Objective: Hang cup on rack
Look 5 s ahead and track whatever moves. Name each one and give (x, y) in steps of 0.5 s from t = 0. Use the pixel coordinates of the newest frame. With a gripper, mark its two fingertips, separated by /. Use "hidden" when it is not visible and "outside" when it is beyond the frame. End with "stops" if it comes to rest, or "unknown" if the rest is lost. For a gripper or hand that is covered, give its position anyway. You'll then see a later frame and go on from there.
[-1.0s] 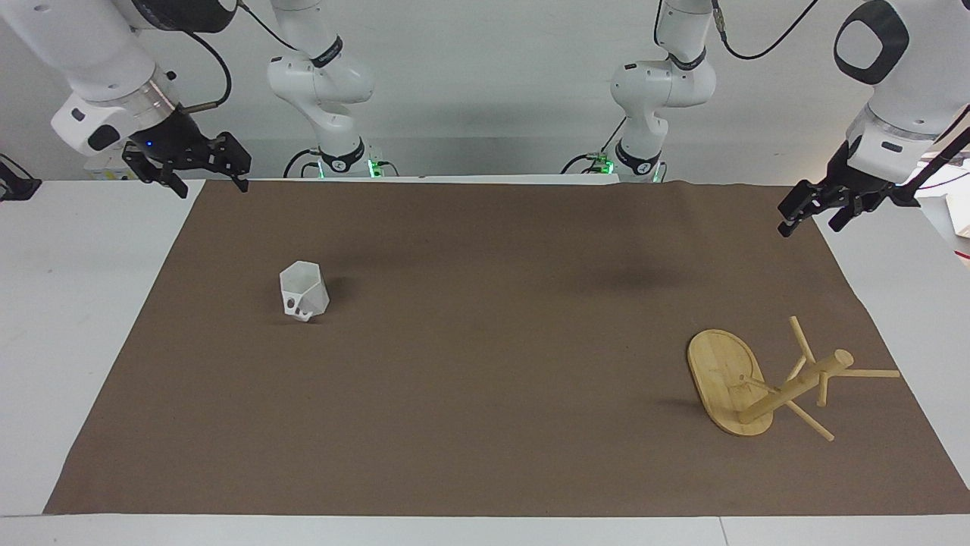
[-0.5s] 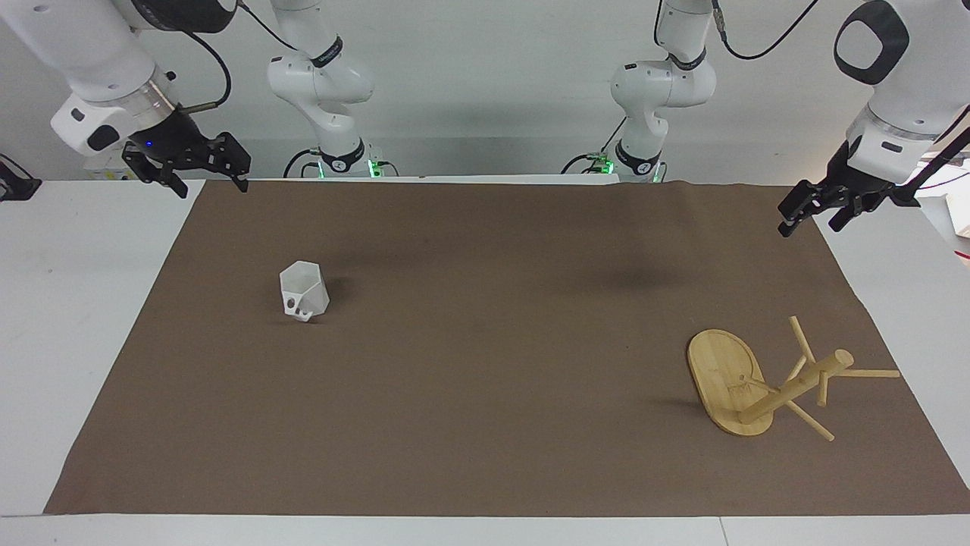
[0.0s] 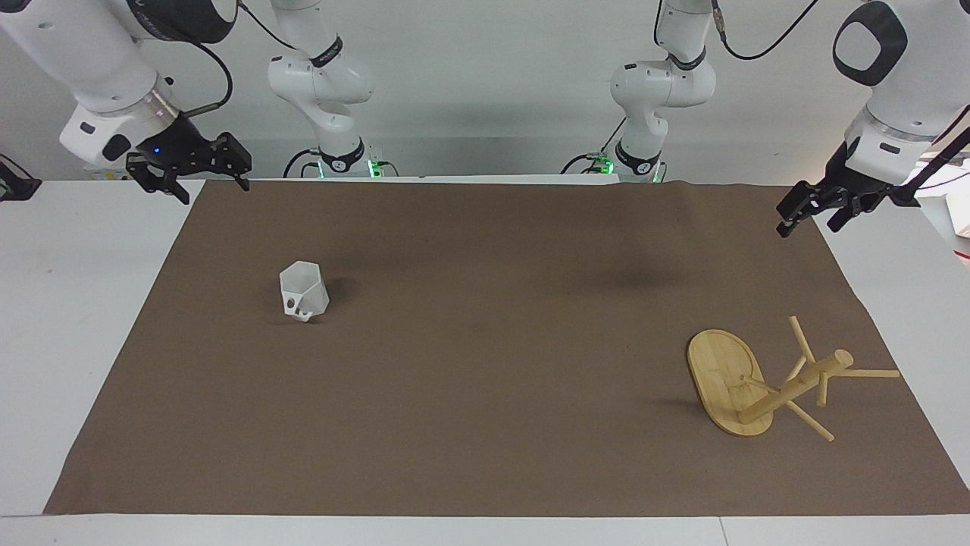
white faceted cup: (303, 290) (303, 290) (303, 290) (303, 290) (303, 290) (304, 290) (306, 288) (318, 285) (340, 284) (395, 274) (446, 254)
robot's left gripper: (787, 230)/(835, 225) (784, 231)/(832, 226) (781, 232)/(829, 226) (781, 232)/(829, 227) (780, 232)/(828, 227) (779, 232)/(827, 227) (775, 232)/(823, 227) (767, 232)/(816, 229) (691, 243)/(738, 237) (570, 250)/(614, 244) (516, 255)/(557, 247)
robot's right gripper: (189, 199)/(245, 187) (151, 254)/(194, 217) (186, 301)/(207, 261) (275, 300)/(286, 265) (285, 302)/(297, 267) (303, 308)/(316, 274) (310, 304)/(322, 272) (328, 303)/(337, 273) (344, 303)/(349, 276) (410, 298)/(412, 269) (457, 274)/(460, 243)

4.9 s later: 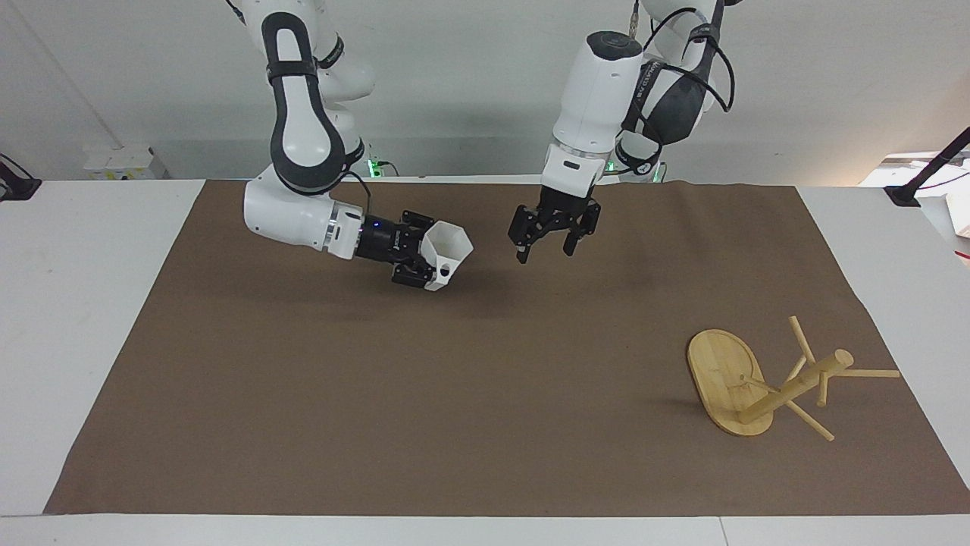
white faceted cup: (444, 253) (452, 256) (452, 256) (450, 256) (447, 259) (441, 261) (521, 318) (626, 368) (680, 372) (715, 366) (739, 377)
robot's left gripper: (524, 258)/(567, 251) (482, 235)/(522, 229) (472, 242)/(503, 236) (466, 244)/(479, 242) (468, 246)/(469, 246) (464, 251)/(465, 251) (542, 301)/(544, 301) (661, 350)/(661, 349) (715, 338)/(716, 338) (725, 338)/(726, 337) (747, 339)/(749, 336)
robot's right gripper: (452, 276)/(453, 245) (459, 277)/(462, 246) (459, 277)/(461, 246) (459, 277)/(461, 246) (455, 280)/(458, 248) (444, 284)/(449, 245) (358, 274)/(363, 237) (270, 259)/(277, 218) (195, 228)/(233, 191) (172, 201)/(227, 188) (201, 193)/(258, 188)

